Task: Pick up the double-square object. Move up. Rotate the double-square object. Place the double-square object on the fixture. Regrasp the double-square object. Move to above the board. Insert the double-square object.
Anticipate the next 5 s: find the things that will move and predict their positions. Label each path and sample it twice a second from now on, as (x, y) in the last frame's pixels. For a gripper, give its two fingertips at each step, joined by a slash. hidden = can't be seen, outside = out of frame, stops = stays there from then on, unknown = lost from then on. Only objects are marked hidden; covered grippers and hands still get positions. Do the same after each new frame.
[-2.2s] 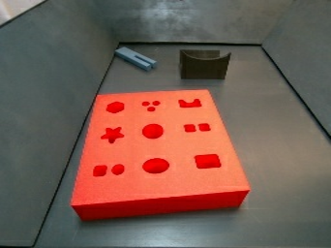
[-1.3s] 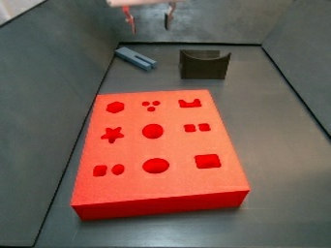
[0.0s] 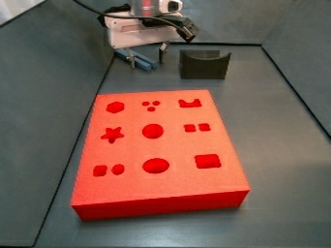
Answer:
blue double-square peg: (136, 59) (143, 56) (144, 55) (144, 49) (143, 35) (146, 26) (151, 25) (155, 26) (159, 27) (163, 28) (165, 31)
gripper: (161, 62)/(136, 68) (155, 63)/(144, 66) (157, 63)/(145, 66) (156, 57)/(145, 59) (156, 41)/(144, 44) (155, 32)/(142, 34) (155, 33)/(142, 33) (155, 34)/(143, 32) (154, 35)/(144, 32) (152, 35)/(146, 31) (149, 36)/(148, 31)

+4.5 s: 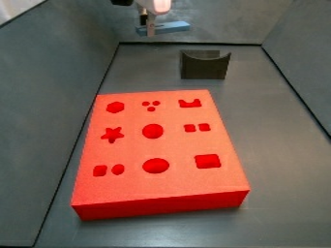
blue double-square peg: (163, 28) (165, 31) (165, 33) (164, 35) (160, 37) (154, 39) (149, 40) (146, 48) (147, 61) (148, 69) (149, 70)
gripper: (152, 35)/(146, 31) (149, 36)/(148, 31) (147, 36)/(151, 31) (145, 35)/(153, 31) (144, 35)/(154, 32) (143, 34)/(155, 32) (142, 33)/(156, 33) (142, 41)/(155, 41) (143, 54)/(155, 54) (138, 62)/(161, 62) (136, 52)/(164, 51)

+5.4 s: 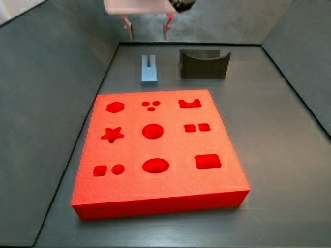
gripper: (135, 39)/(164, 38) (134, 33)/(163, 30) (135, 37)/(161, 31) (139, 39)/(157, 29) (143, 39)/(153, 29) (148, 40)/(148, 29) (154, 39)/(144, 29) (158, 38)/(139, 30) (162, 36)/(136, 32) (163, 34)/(134, 33) (162, 38)/(133, 38)

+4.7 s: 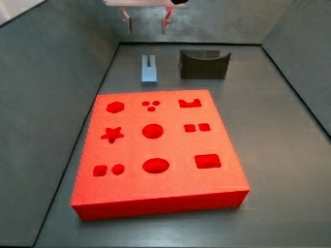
blue double-square peg: (149, 70) (149, 70) (149, 70) (148, 66) (146, 61) (146, 48) (145, 31) (142, 10) hidden hidden hidden
gripper: (163, 34)/(134, 34) (162, 44)/(133, 43) (162, 57)/(135, 56) (162, 64)/(136, 64) (155, 57)/(143, 57) (156, 43)/(143, 43) (156, 26)/(142, 27) (155, 7)/(141, 8) outside outside outside

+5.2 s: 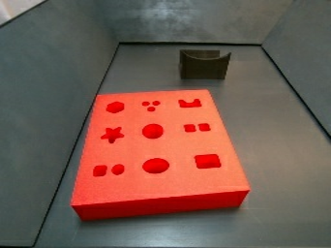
blue double-square peg: hidden (190, 1) (198, 1) (205, 1) (210, 15) (208, 40) (207, 53) stops
gripper: outside (198, 3)/(183, 3) (206, 3)/(191, 3) (215, 4)/(199, 3) (211, 30)/(197, 30) (210, 52)/(197, 52) (215, 63)/(191, 63) (221, 49)/(192, 49) (226, 27)/(194, 27) (238, 6)/(201, 3) outside

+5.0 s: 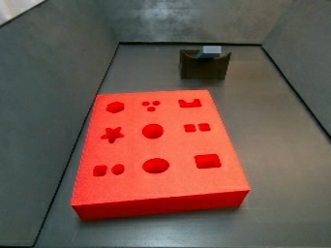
blue double-square peg: (207, 55) (207, 55) (207, 55) (207, 55) (207, 55) (207, 55) (207, 55) hidden hidden (217, 27) (218, 10)
gripper: outside outside outside outside outside outside (231, 24)/(196, 24) (226, 48)/(193, 48) (216, 59)/(202, 59) (224, 39)/(208, 38) (230, 11)/(213, 9)

